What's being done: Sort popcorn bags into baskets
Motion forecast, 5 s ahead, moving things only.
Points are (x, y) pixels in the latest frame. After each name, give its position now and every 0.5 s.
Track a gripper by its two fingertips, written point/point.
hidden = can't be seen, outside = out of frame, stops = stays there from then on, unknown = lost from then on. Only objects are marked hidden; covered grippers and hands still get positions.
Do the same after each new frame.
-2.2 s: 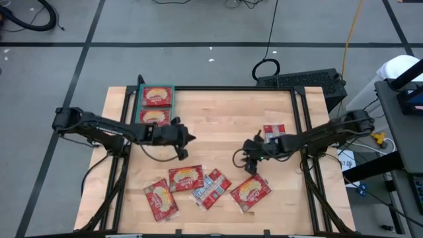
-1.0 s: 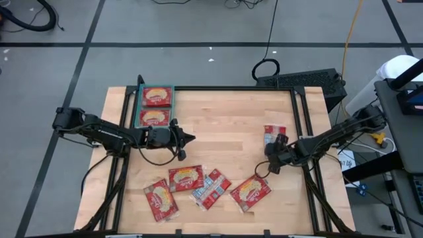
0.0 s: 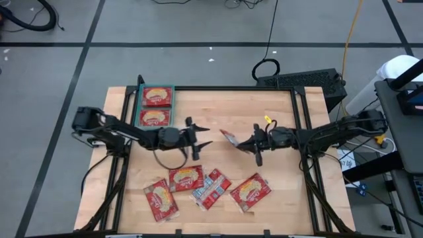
red popcorn bag: (233, 141) (233, 139) (233, 137) (230, 134) (225, 130) (219, 126) (215, 130) (213, 129) (213, 133) (214, 134) (200, 126)
robot's left gripper: (210, 130)/(213, 141) (227, 134)/(226, 144) (228, 138)/(228, 139) (229, 128)/(229, 139) (231, 135)/(231, 136) (210, 125)/(210, 125) (203, 130)/(203, 131) (200, 126)/(200, 129) (196, 126)/(198, 134) (201, 130)/(202, 134) (197, 128)/(197, 128)
robot's right gripper: (237, 146)/(237, 146) (238, 143)/(238, 143) (238, 139)/(238, 139) (238, 139)/(238, 139) (237, 136)/(237, 136) (233, 127)/(236, 119) (219, 131)/(220, 124) (220, 128)/(220, 127) (224, 132)/(224, 132) (226, 133)/(226, 133) (224, 131)/(225, 129)

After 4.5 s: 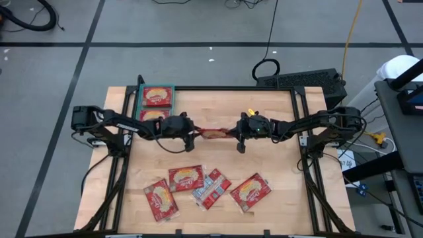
red popcorn bag: (214, 134) (200, 126) (169, 113) (154, 117) stops
robot's left gripper: (201, 130)/(202, 134) (197, 128)/(197, 128) (154, 110)/(154, 110) (141, 117)/(141, 117) (144, 118)/(145, 119) (138, 108)/(141, 113) (151, 104)/(154, 108) (156, 114)/(158, 115) (154, 116)/(156, 117) (172, 115)/(173, 116) (186, 139)/(186, 141)
robot's right gripper: (226, 133)/(226, 133) (224, 131)/(225, 129) (224, 131)/(225, 125) (224, 135)/(225, 129) (224, 137)/(225, 131) (223, 137)/(224, 131) (223, 137)/(224, 131) (224, 138)/(225, 132) (224, 138)/(225, 132) (221, 148)/(222, 143) (219, 161)/(222, 154)

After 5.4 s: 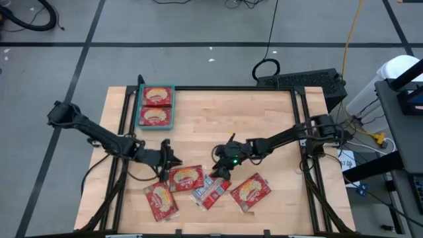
red popcorn bag: (186, 178) (187, 178) (192, 173) (192, 166) (193, 159) (194, 153) (195, 152) (194, 150) (195, 145) (197, 141) (204, 140)
robot's left gripper: (182, 162)/(182, 164) (178, 180)/(178, 182) (181, 174)/(182, 176) (185, 167)/(185, 168) (188, 158)/(188, 159) (180, 140)/(182, 147) (181, 143)/(183, 151) (185, 149)/(185, 150) (183, 143)/(183, 143) (185, 140)/(185, 140) (193, 140)/(193, 141)
robot's right gripper: (210, 175)/(212, 168) (204, 175)/(207, 168) (205, 170)/(208, 163) (205, 162)/(206, 159) (203, 147)/(203, 147) (202, 138)/(202, 138) (201, 139)/(201, 139) (199, 139)/(199, 139) (209, 134)/(209, 128) (210, 140)/(210, 130) (214, 140)/(214, 140)

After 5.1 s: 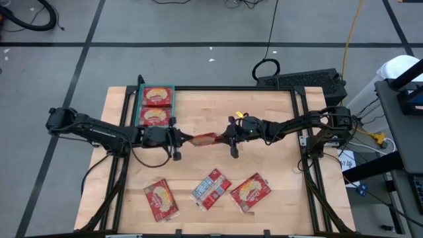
red popcorn bag: (205, 139) (206, 140) (206, 140) (207, 140) (189, 121) (167, 99) (155, 89) (156, 90) (155, 91) stops
robot's left gripper: (194, 137)/(194, 138) (186, 134)/(189, 141) (190, 137)/(192, 145) (196, 142)/(196, 143) (182, 128)/(182, 129) (155, 96)/(155, 96) (147, 89)/(147, 89) (147, 85)/(147, 85) (148, 88)/(149, 89) (151, 89)/(153, 90) (159, 90)/(161, 91)

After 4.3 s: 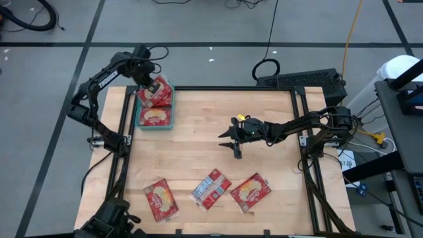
robot's left gripper: (147, 85)/(149, 87) (160, 89)/(162, 90) (161, 96)/(163, 97) (157, 104)/(159, 106) (152, 102)/(154, 103) (148, 94)/(150, 94) (154, 101)/(154, 101) (156, 95)/(156, 95) (158, 96)/(158, 96) (161, 106)/(161, 106) (159, 103)/(159, 103)

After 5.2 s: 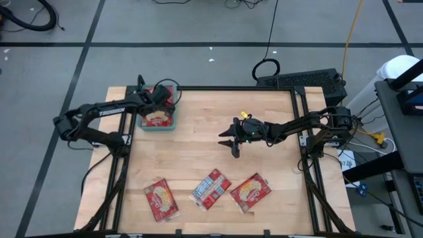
red popcorn bag with blue and white back: (211, 189) (211, 189) (211, 189) (211, 189) (211, 189) (213, 185) (216, 170) (219, 154) (221, 141) (219, 132) (217, 124)
robot's left gripper: (161, 100)/(162, 101) (176, 118)/(177, 118) (188, 149)/(188, 151) (194, 176)/(194, 189) (194, 192)/(195, 202) (197, 189)/(197, 198) (205, 168)/(205, 168) (207, 144)/(207, 144) (207, 139)/(207, 140) (196, 127)/(199, 133) (197, 124)/(200, 131)
robot's right gripper: (218, 142)/(218, 136) (223, 163)/(223, 157) (229, 185)/(227, 176) (228, 184)/(227, 176) (228, 184)/(227, 175) (226, 177)/(225, 168) (225, 168)/(224, 159) (224, 154)/(225, 143) (220, 141)/(221, 137) (220, 130)/(220, 129) (220, 121)/(220, 121)

